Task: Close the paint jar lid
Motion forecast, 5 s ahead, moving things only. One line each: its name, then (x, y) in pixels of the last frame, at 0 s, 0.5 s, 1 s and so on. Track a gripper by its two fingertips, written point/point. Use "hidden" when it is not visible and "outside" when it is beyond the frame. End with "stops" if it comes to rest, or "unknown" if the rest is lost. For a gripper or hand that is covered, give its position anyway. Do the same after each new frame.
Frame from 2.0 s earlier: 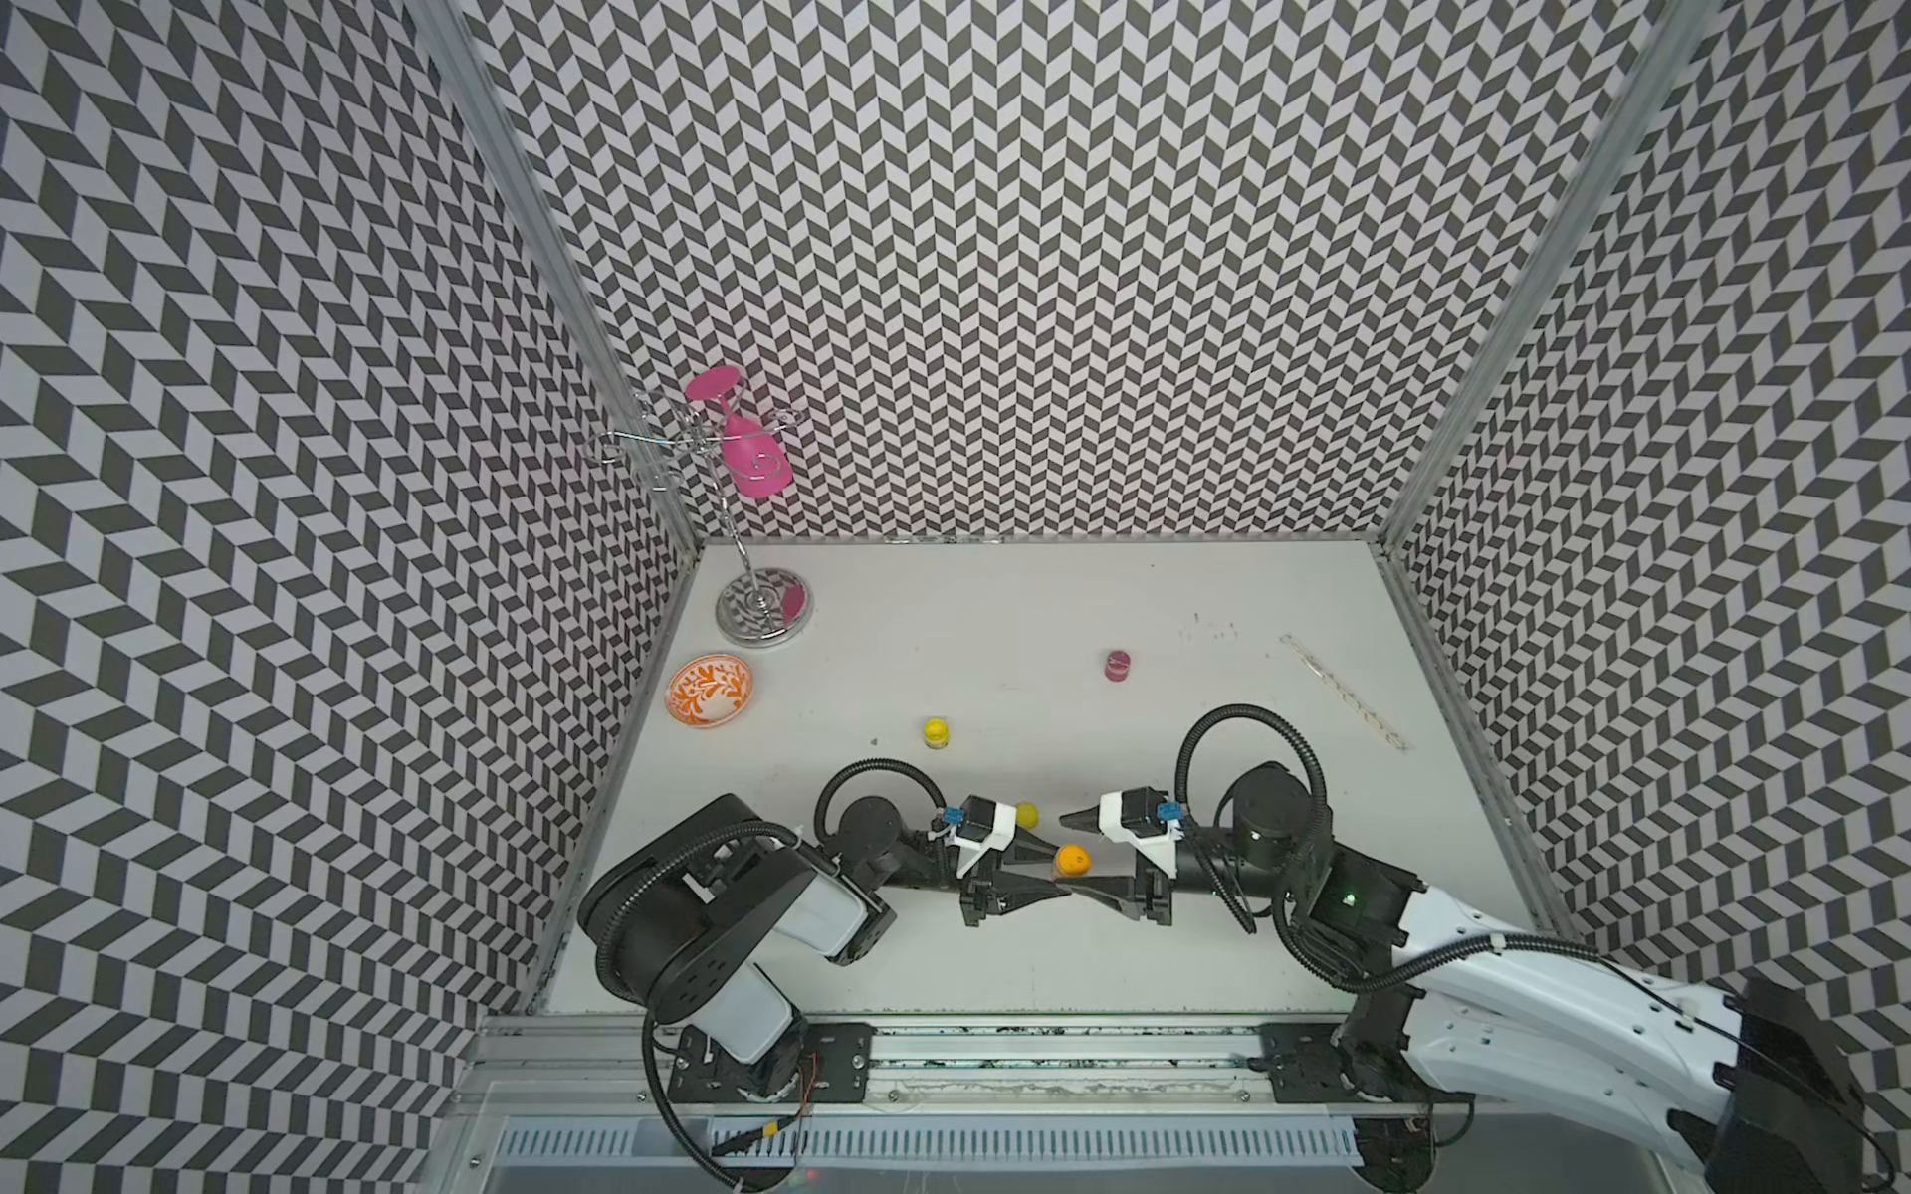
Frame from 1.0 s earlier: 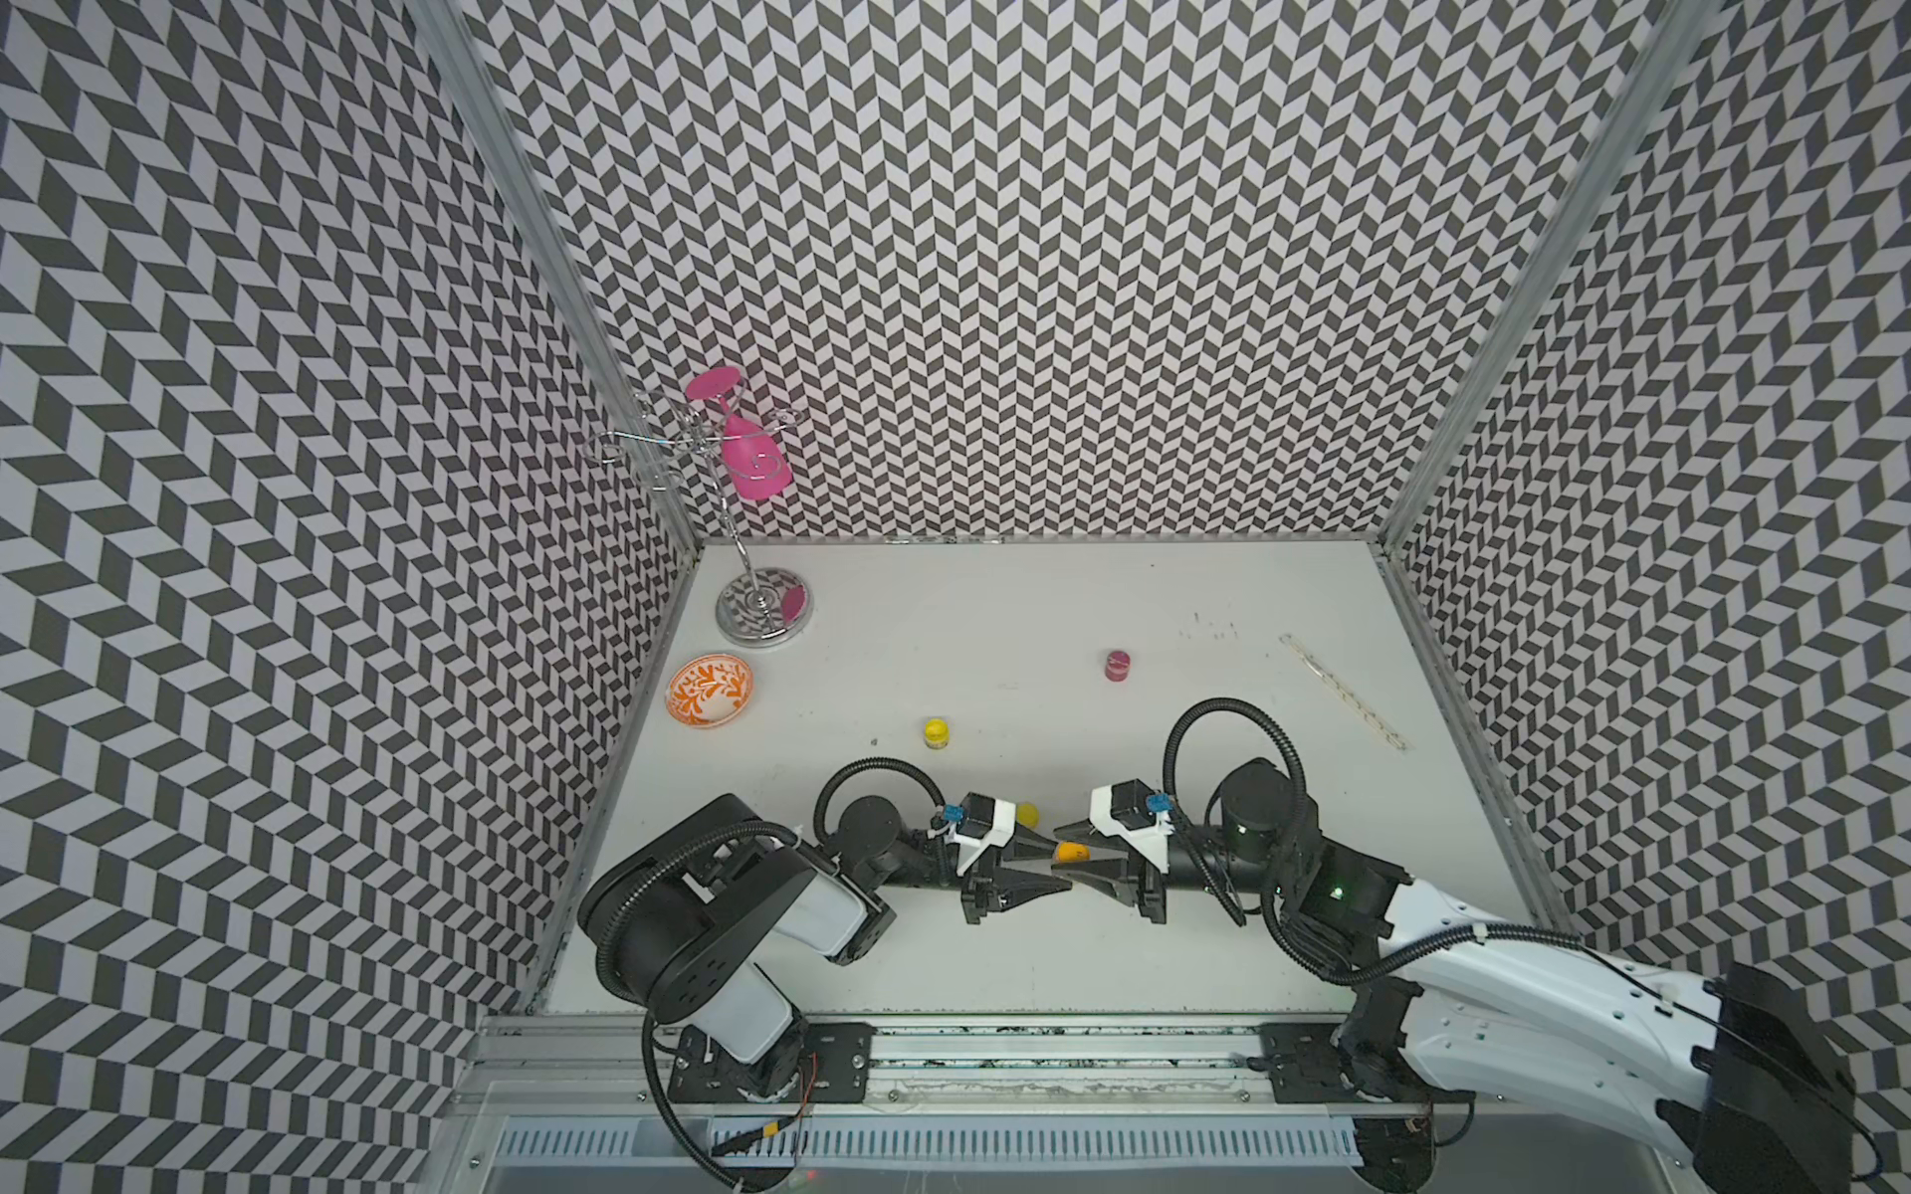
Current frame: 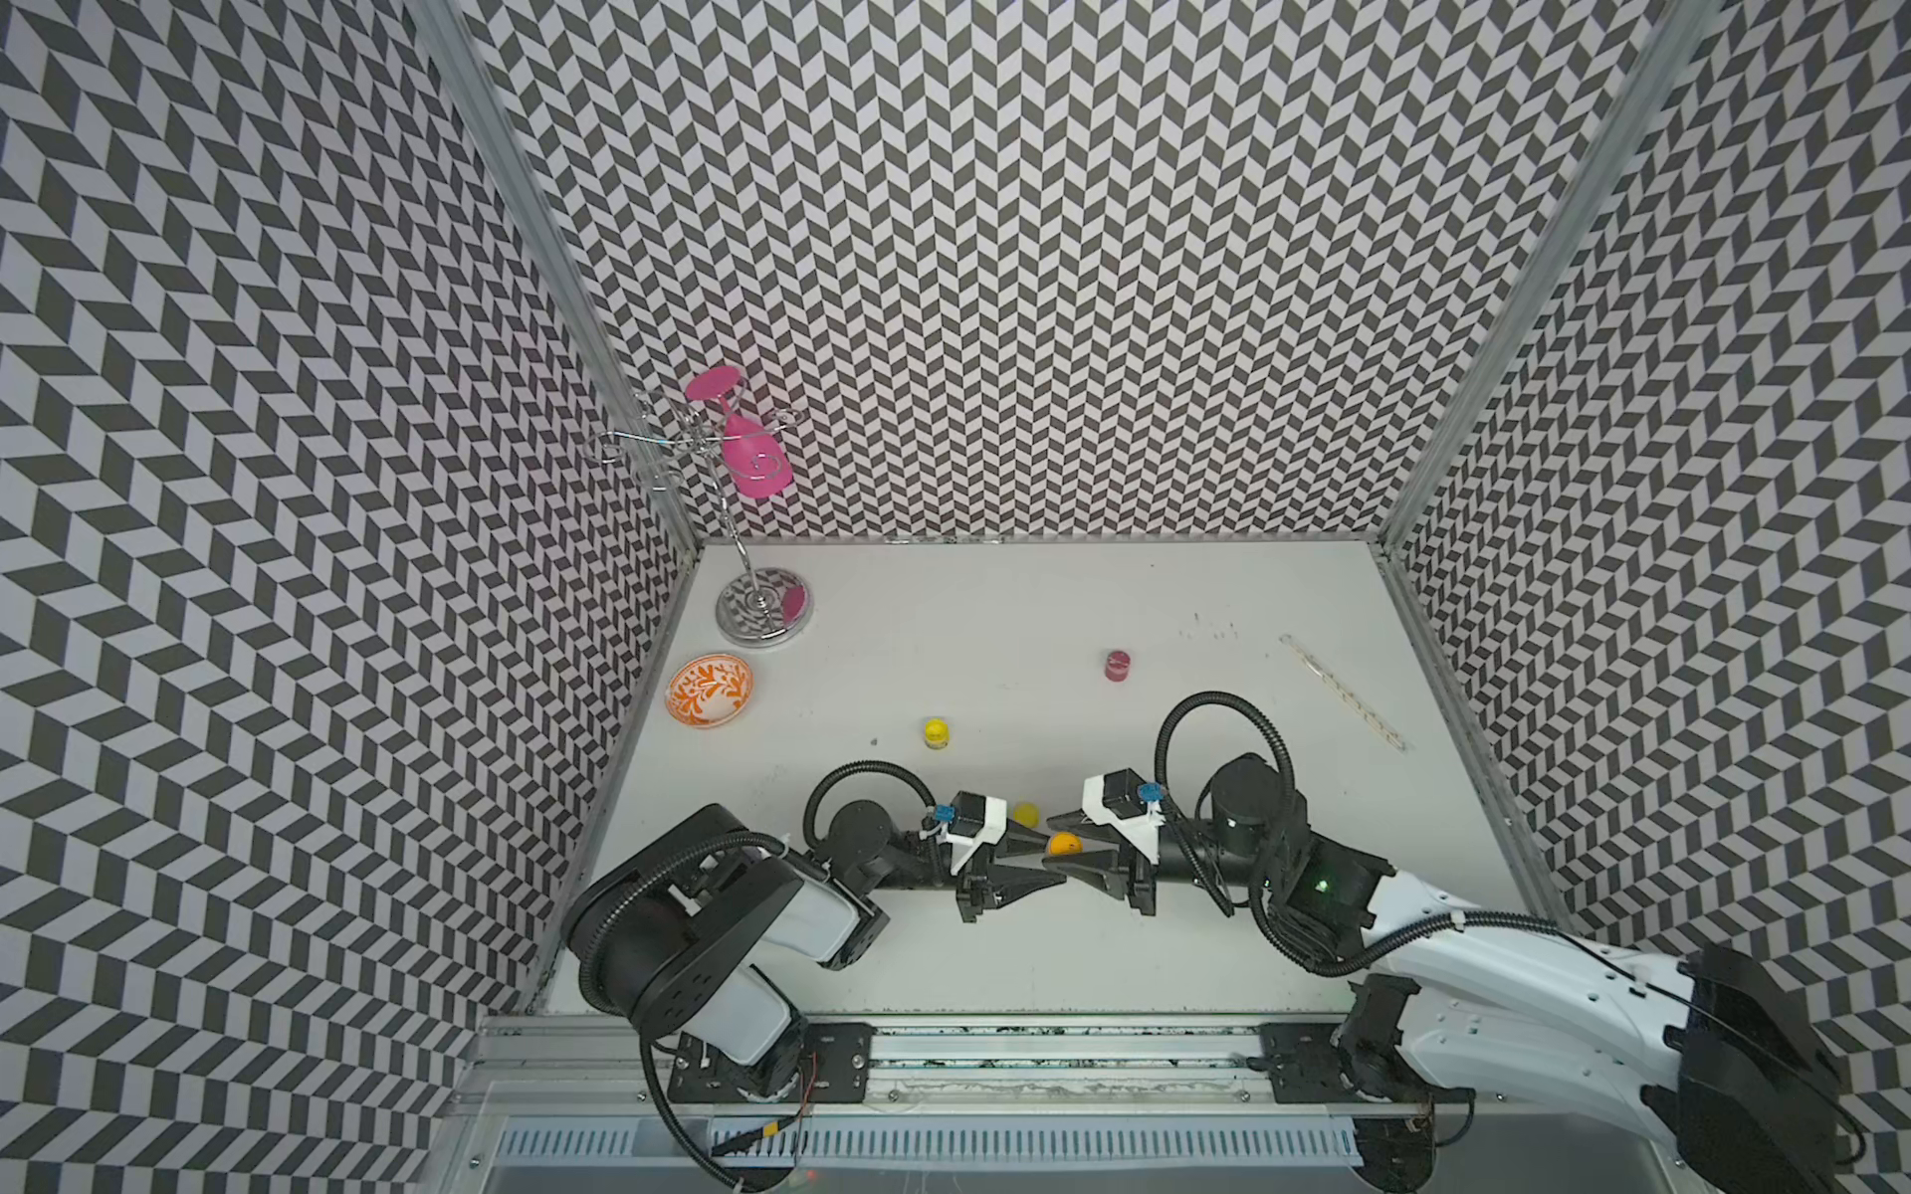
orange paint jar with lid: (1063, 848) (1034, 805) (1016, 773) (1033, 803) (1050, 833) (1064, 858) (1066, 865) (1068, 872) (1067, 871) (1059, 844) (1033, 786)
robot's left gripper: (1066, 848)/(1067, 876) (1024, 796)/(1037, 821) (992, 765)/(1011, 783) (967, 733)/(990, 747) (995, 753)/(1014, 773) (1063, 856)/(1065, 887) (1064, 867)/(1065, 899) (1064, 867)/(1065, 898) (1066, 862)/(1067, 894) (1057, 831)/(1063, 861) (1018, 779)/(1034, 802)
robot's right gripper: (1044, 858)/(1048, 827) (1012, 812)/(1025, 787) (991, 769)/(1012, 758) (992, 837)/(1046, 803) (1069, 833)/(1123, 791) (1090, 872)/(1110, 793) (1067, 900)/(1069, 837) (1060, 899)/(1061, 847) (1063, 887)/(1064, 845) (1053, 858)/(1058, 827) (1019, 802)/(1035, 783)

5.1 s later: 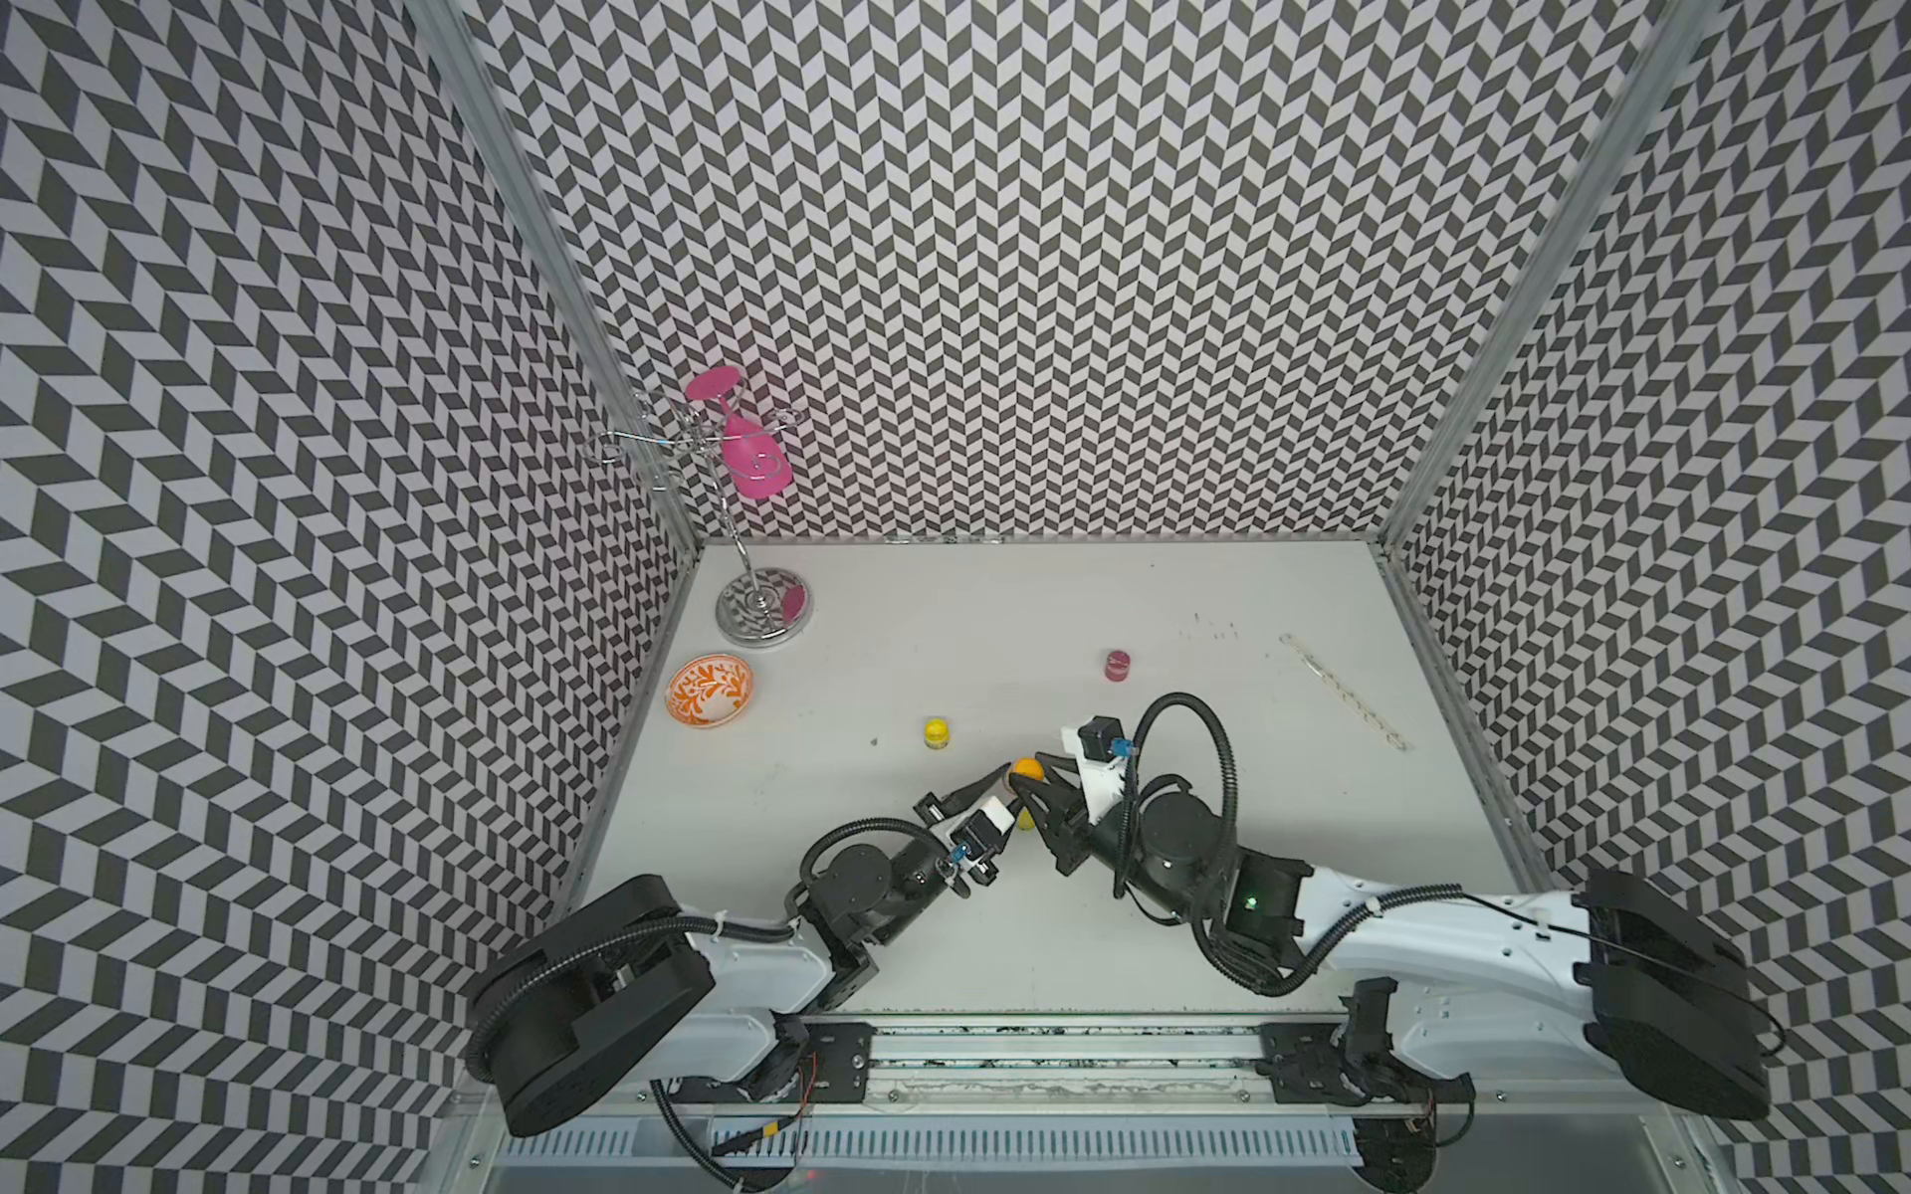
orange paint jar with lid: (1027, 773) (1024, 758) (994, 726) (1053, 824) (1070, 861) (1072, 875) (1061, 838) (1040, 805) (1013, 772) (985, 740) (1057, 848)
robot's left gripper: (1010, 762)/(1028, 782) (1004, 747)/(1023, 765) (976, 715)/(998, 728) (1059, 822)/(1065, 851) (1072, 861)/(1072, 892) (1073, 861)/(1072, 892) (1069, 836)/(1072, 867) (1008, 789)/(1024, 811) (1000, 785)/(1017, 805) (975, 735)/(996, 751) (1075, 848)/(1078, 878)
robot's right gripper: (1011, 781)/(1029, 766) (1009, 780)/(1040, 767) (1041, 839)/(1090, 810) (1078, 833)/(1111, 769) (1062, 911)/(1068, 842) (1059, 898)/(1063, 854) (1057, 864)/(1063, 832) (1002, 808)/(1022, 792) (997, 800)/(1021, 790) (1052, 838)/(1109, 810) (1085, 880)/(1104, 806)

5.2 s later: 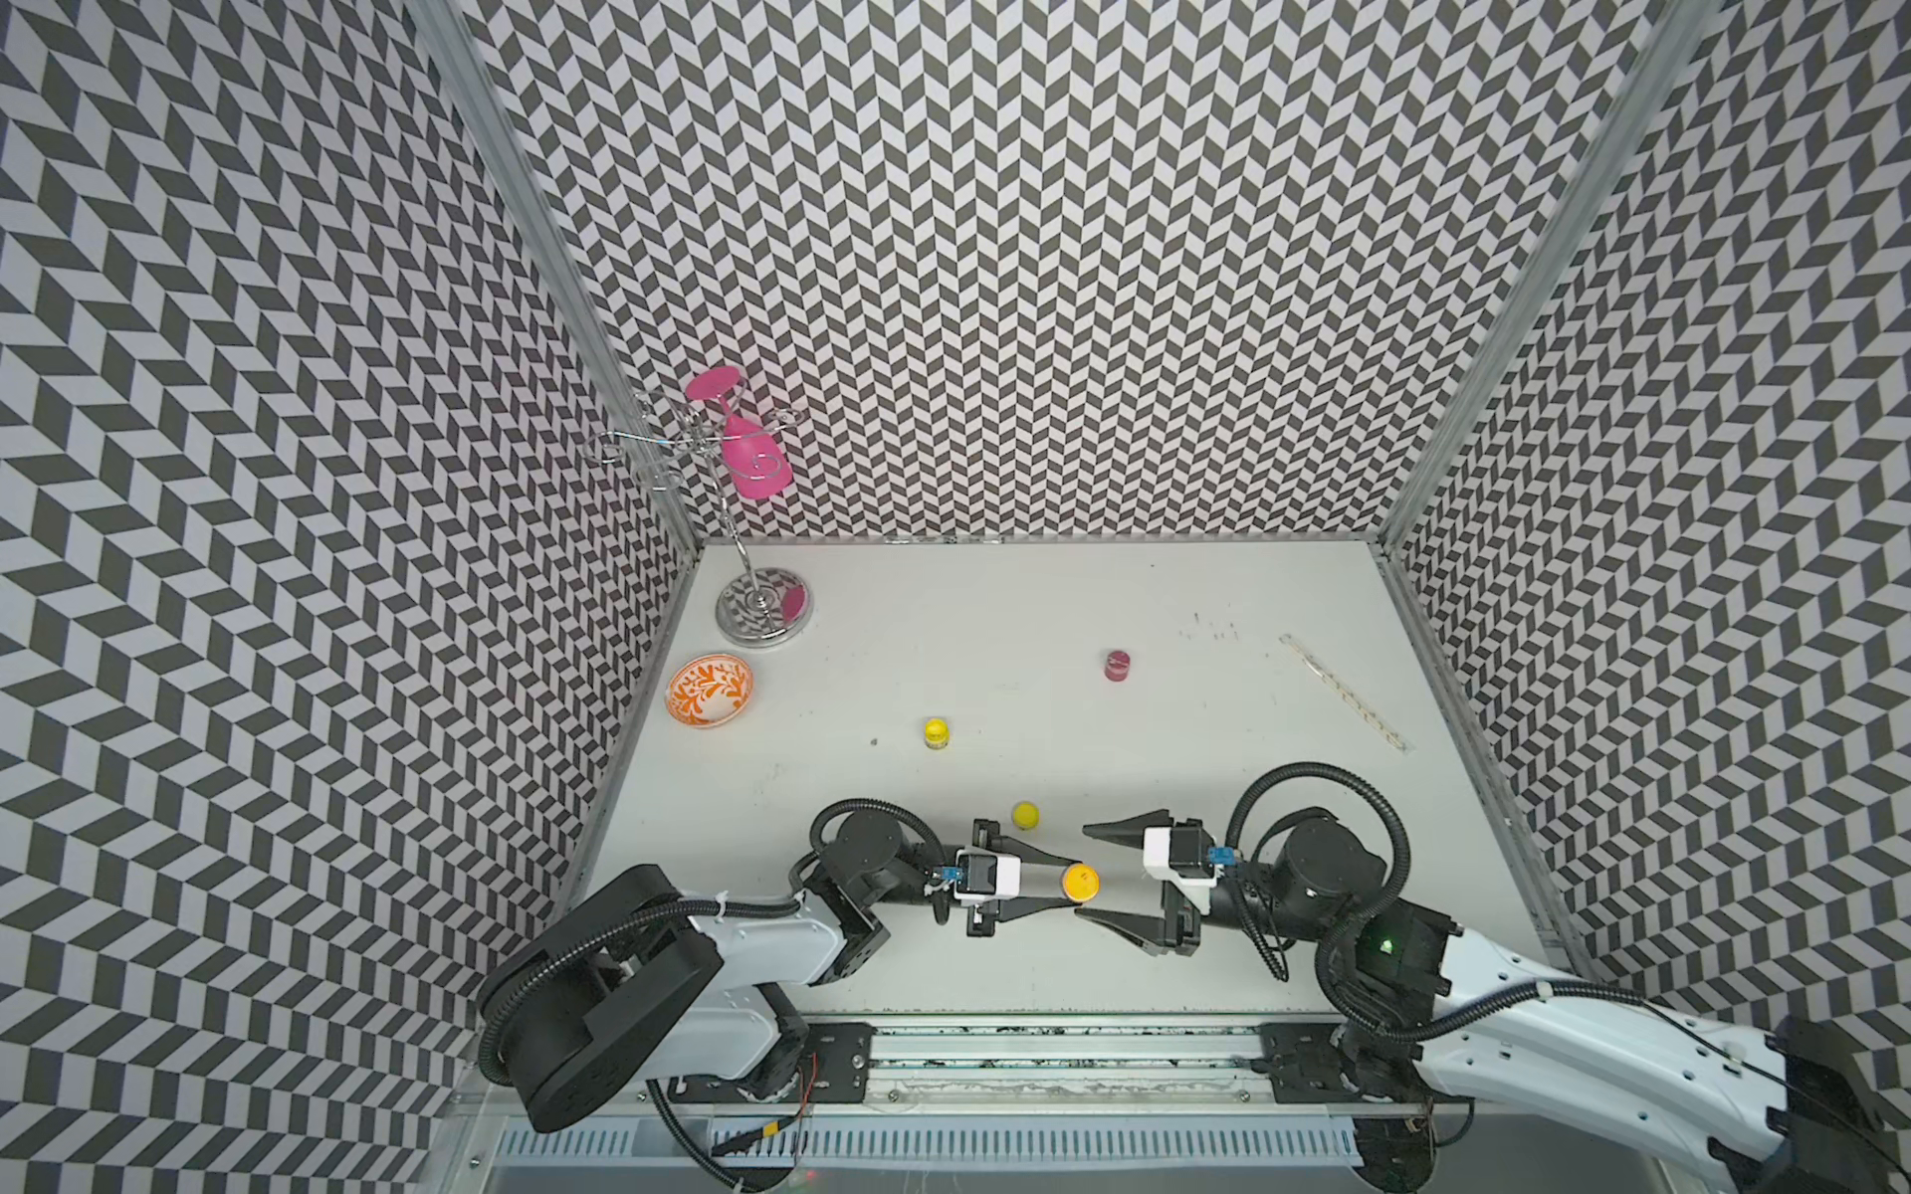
orange paint jar with lid: (1081, 884) (1081, 887) (1081, 885) (1081, 880) (1078, 863) (1055, 845) (1077, 807) (1127, 757) (1156, 725) (1134, 723) (1131, 724)
robot's left gripper: (1082, 866)/(1082, 898) (1084, 874)/(1082, 906) (1084, 874)/(1082, 905) (1084, 870)/(1083, 902) (1080, 848)/(1083, 879) (1026, 798)/(1037, 817) (988, 744)/(1016, 769) (980, 723)/(1046, 789) (1033, 741)/(1084, 820) stops
robot's right gripper: (1075, 907)/(1083, 833) (1063, 908)/(1064, 857) (1061, 907)/(1063, 855) (1058, 899)/(1060, 863) (1055, 873)/(1060, 840) (1031, 813)/(1050, 793) (1047, 807)/(1070, 793) (1121, 741)/(1144, 736) (1138, 721)/(1160, 717) (1106, 696)/(1127, 693) (1111, 705)/(1132, 703)

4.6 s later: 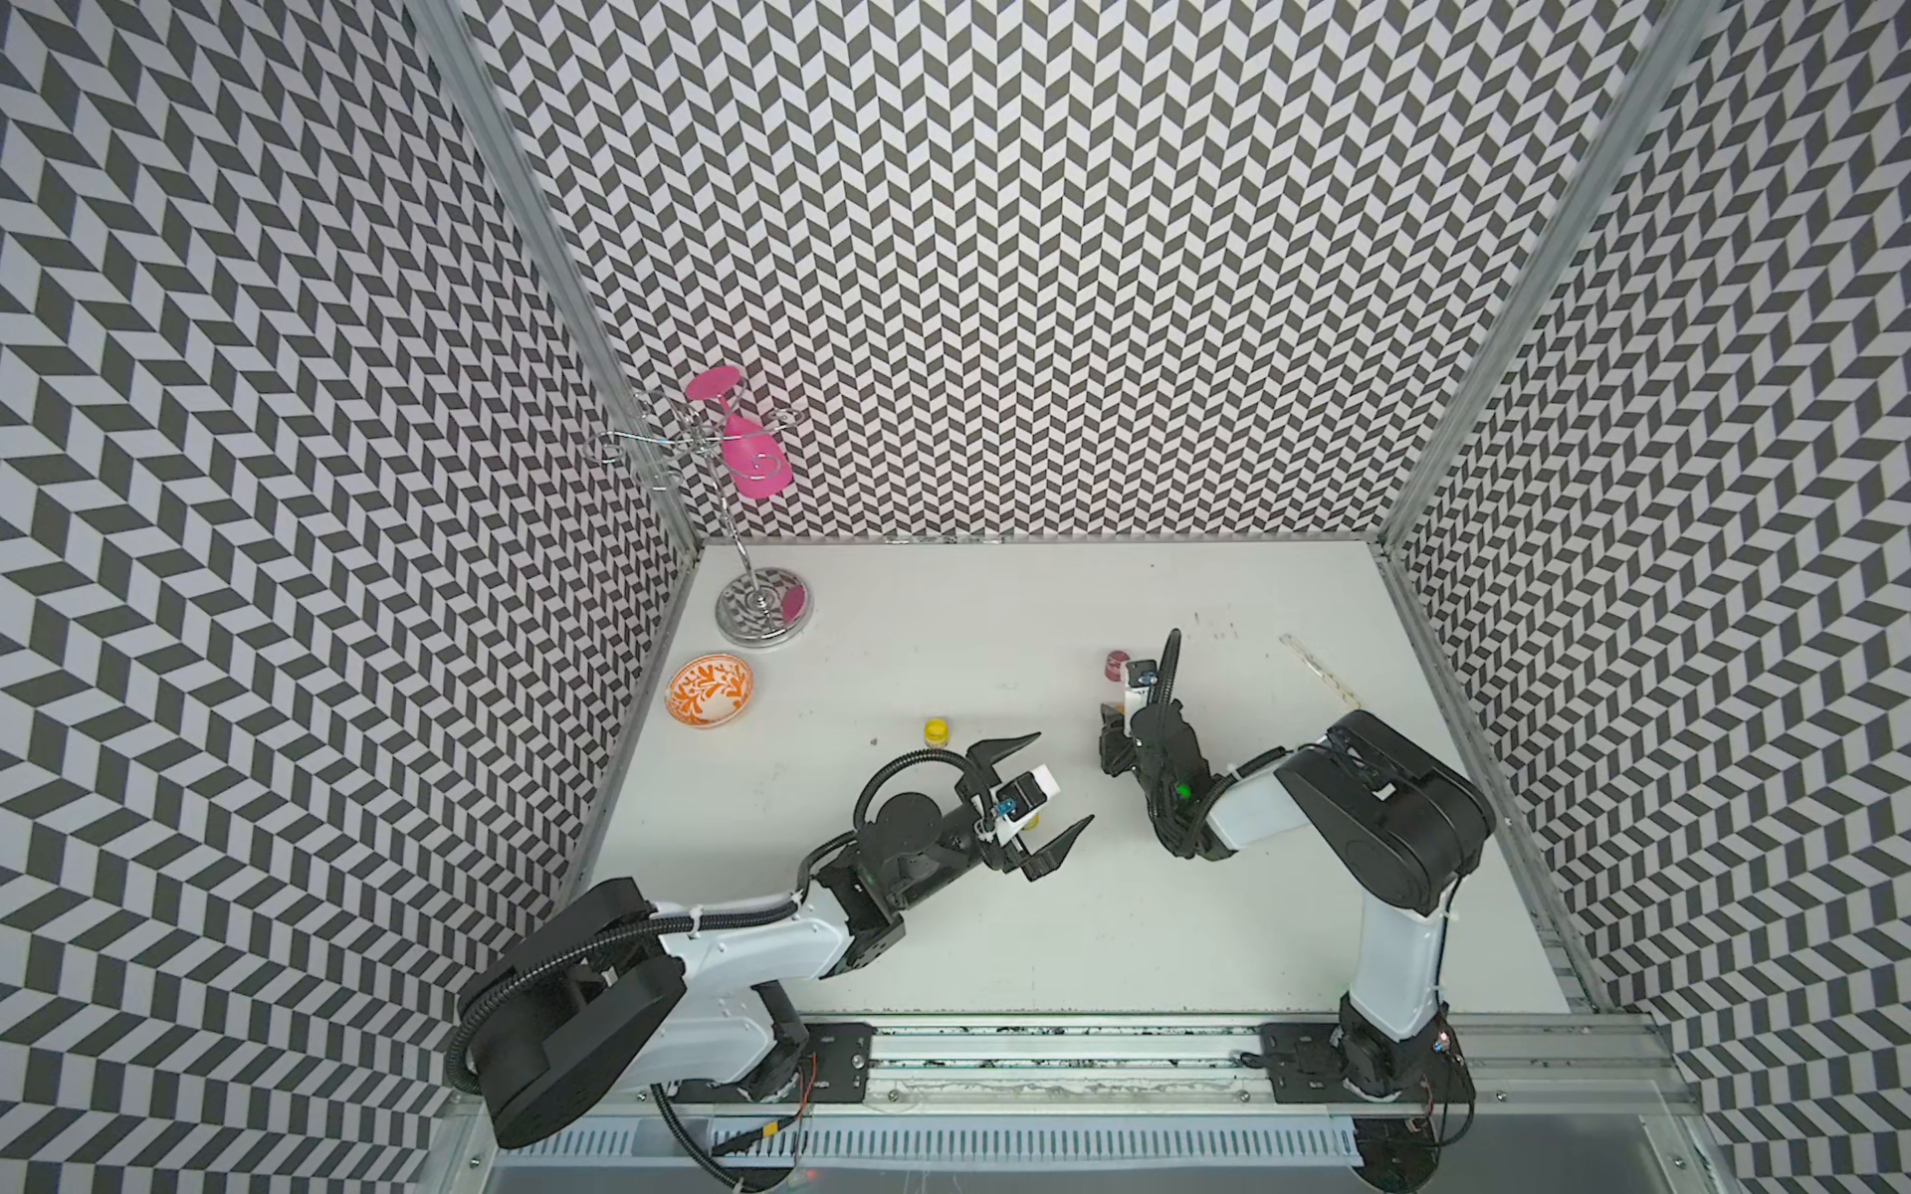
robot's left gripper: (1043, 737)/(1091, 814) (1047, 740)/(1094, 816) (1035, 734)/(1086, 809) (1005, 721)/(1065, 783) (1010, 697)/(1074, 746) (868, 682)/(942, 692) (819, 703)/(894, 698) (811, 704)/(887, 699) (812, 703)/(889, 698) (818, 702)/(895, 698) (838, 707)/(916, 713)
robot's right gripper: (1106, 705)/(1127, 702) (1117, 710)/(1139, 707) (1107, 710)/(1154, 703) (1105, 633)/(1164, 620) (1097, 726)/(1157, 689) (984, 782)/(1020, 733) (914, 748)/(954, 711) (924, 744)/(955, 721) (924, 738)/(950, 719) (924, 731)/(940, 719) (955, 712)/(971, 701)

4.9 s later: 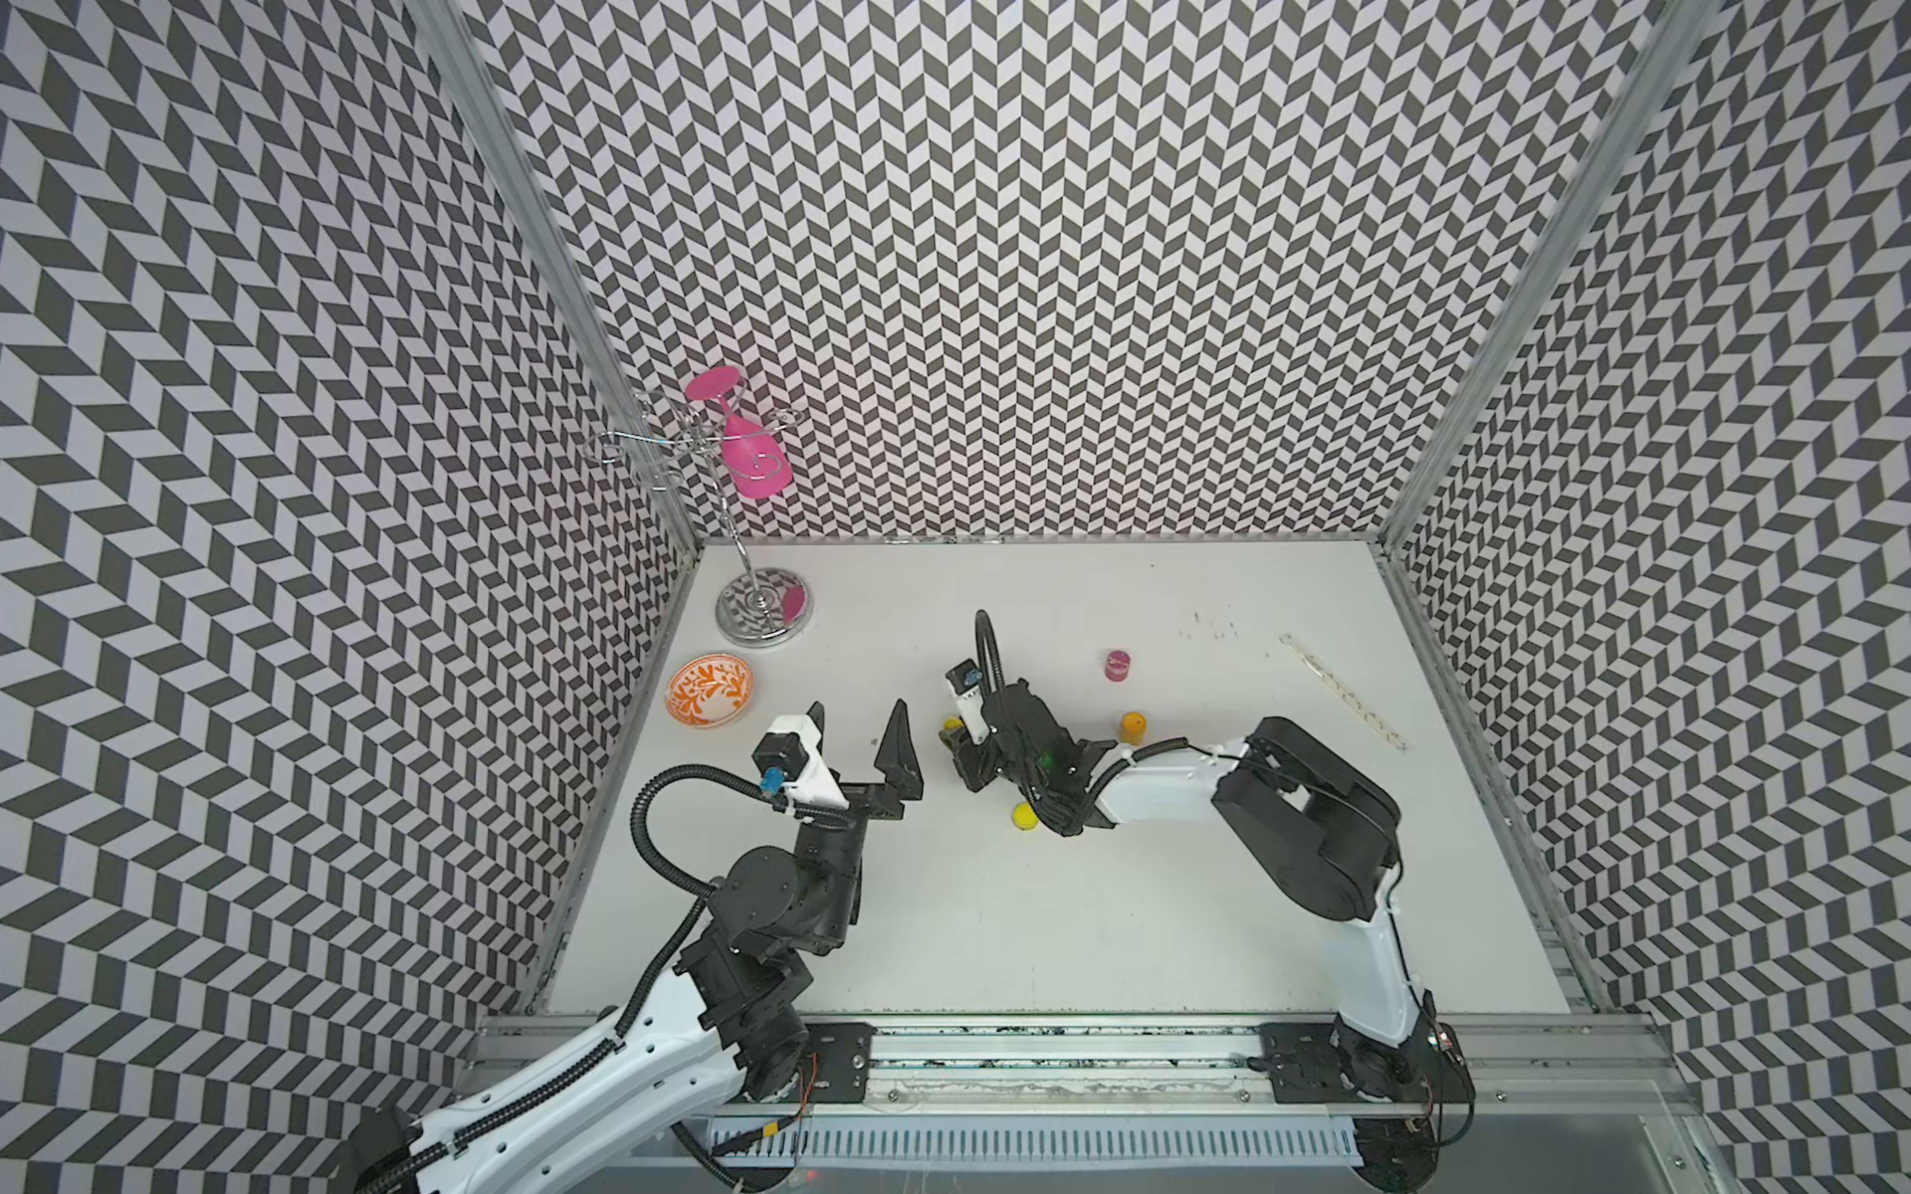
yellow paint jar: (952, 728) (1036, 687) (1036, 701) (1015, 722) (1000, 740) (985, 758) (980, 759) (973, 761) (951, 755) (924, 749) (899, 749)
robot's left gripper: (826, 702)/(904, 702) (917, 732)/(981, 775) (980, 764)/(1015, 806) (983, 767)/(1018, 810) (980, 763)/(1014, 803) (966, 750)/(1000, 782) (967, 751)/(994, 776) (966, 751)/(988, 771) (951, 740)/(974, 757) (907, 733)/(937, 748) (892, 732)/(923, 744)
robot's right gripper: (947, 727)/(962, 716) (1025, 689)/(1041, 680) (1024, 709)/(1038, 695) (1003, 729)/(1016, 714) (988, 744)/(1001, 727) (974, 766)/(986, 748) (964, 773)/(975, 755) (956, 775)/(975, 748) (1017, 726)/(1058, 694) (1032, 815)/(1066, 787) (1008, 827)/(1038, 801)

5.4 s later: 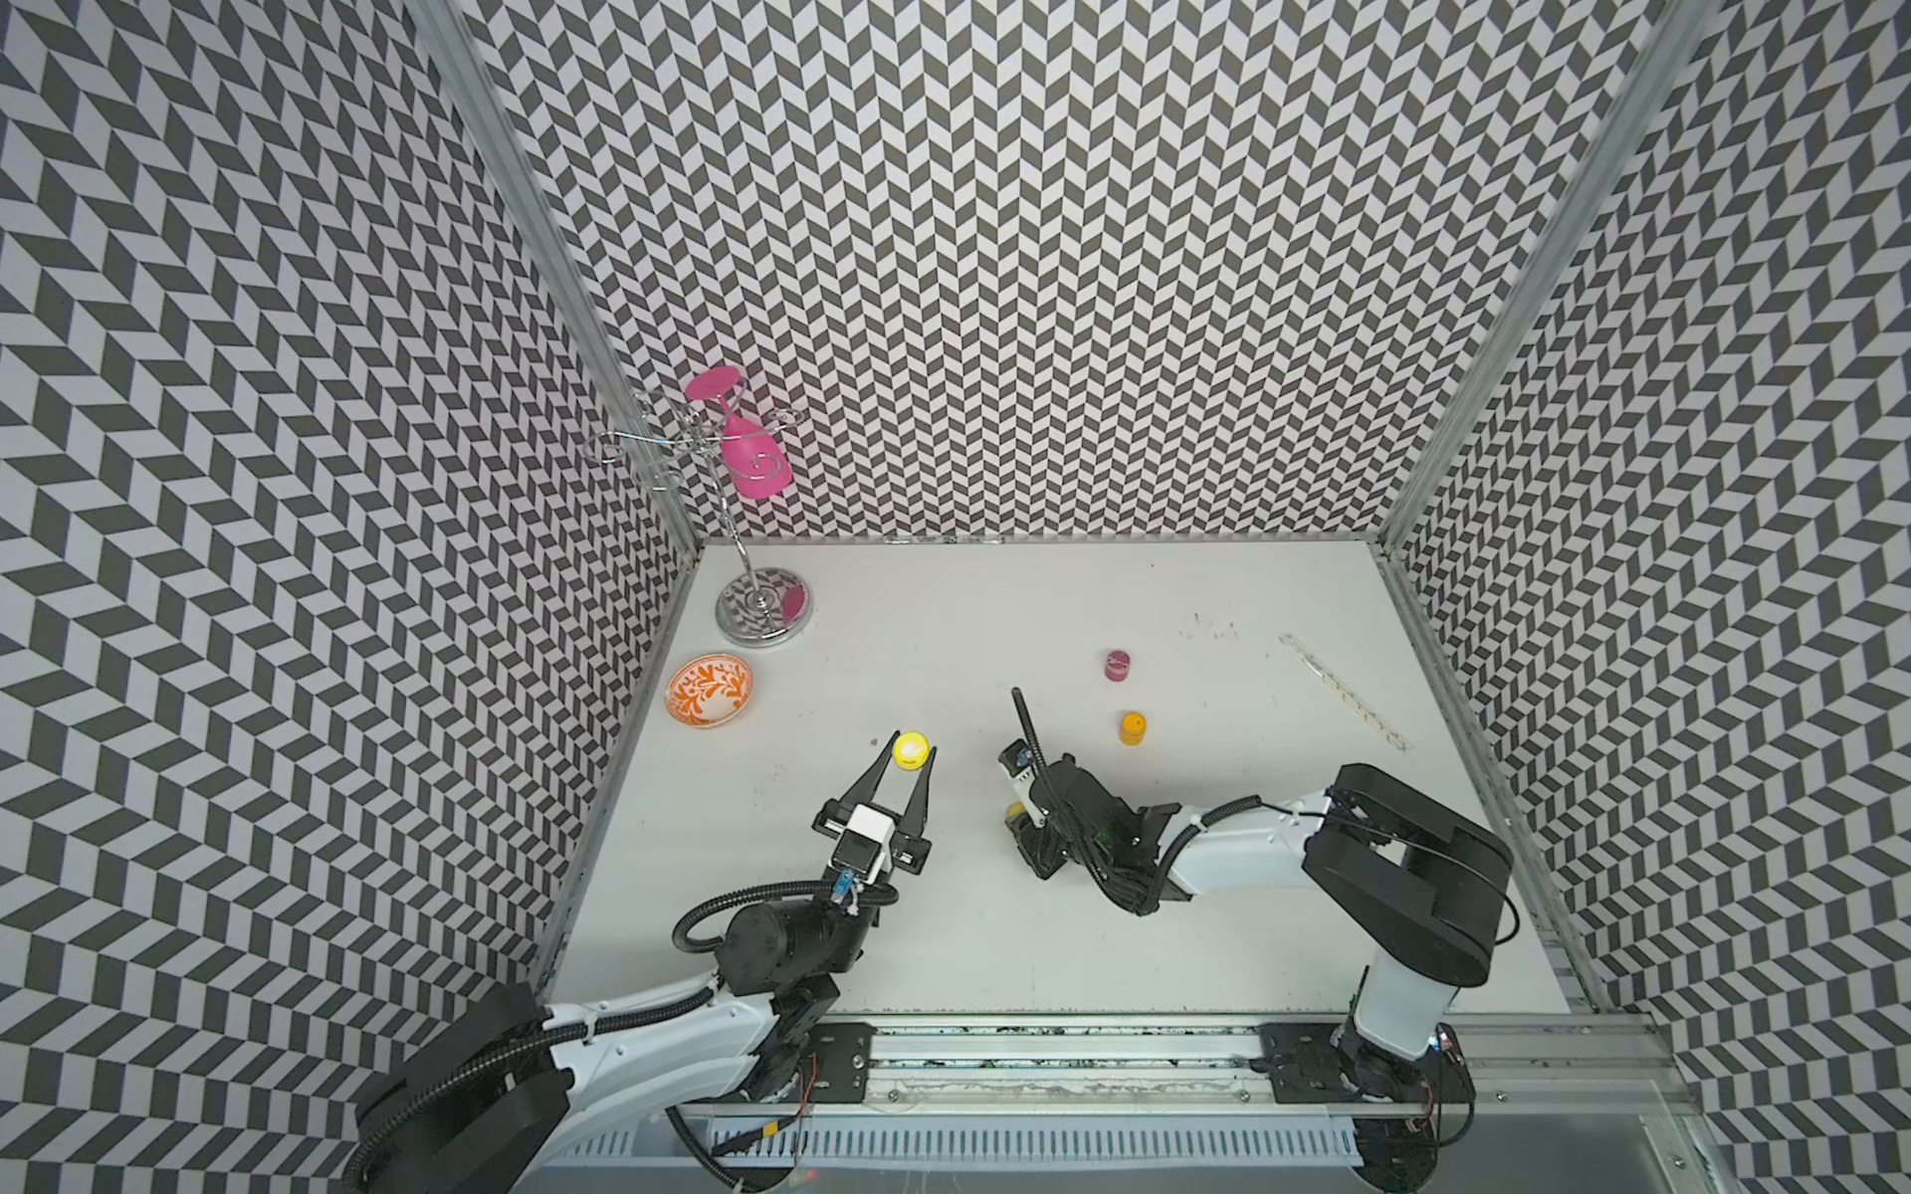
yellow paint jar: (911, 749) (915, 749) (919, 749) (874, 737) (865, 734) (867, 734) (886, 739) (982, 768) (1021, 772) (1023, 763) (1024, 755)
yellow jar lid: (1018, 815) (982, 799) (945, 782) (935, 779) (935, 779) (944, 780) (992, 774) (1052, 706) (1059, 720) (1055, 728) (1051, 734)
robot's left gripper: (903, 734)/(934, 747) (907, 734)/(937, 748) (911, 735)/(940, 749) (861, 723)/(892, 729) (857, 723)/(889, 728) (859, 723)/(890, 728) (870, 721)/(901, 729) (984, 756)/(1004, 777) (1021, 758)/(1038, 782) (1018, 741)/(1036, 763) (1016, 737)/(1034, 758)
robot's right gripper: (1010, 820)/(1028, 805) (1008, 817)/(1023, 803) (1007, 808)/(1031, 789) (931, 775)/(964, 747) (920, 788)/(946, 764) (926, 779)/(942, 764) (988, 770)/(1005, 758) (1045, 711)/(1063, 699) (1049, 731)/(1064, 715) (1042, 749)/(1055, 731) (1042, 748)/(1054, 730)

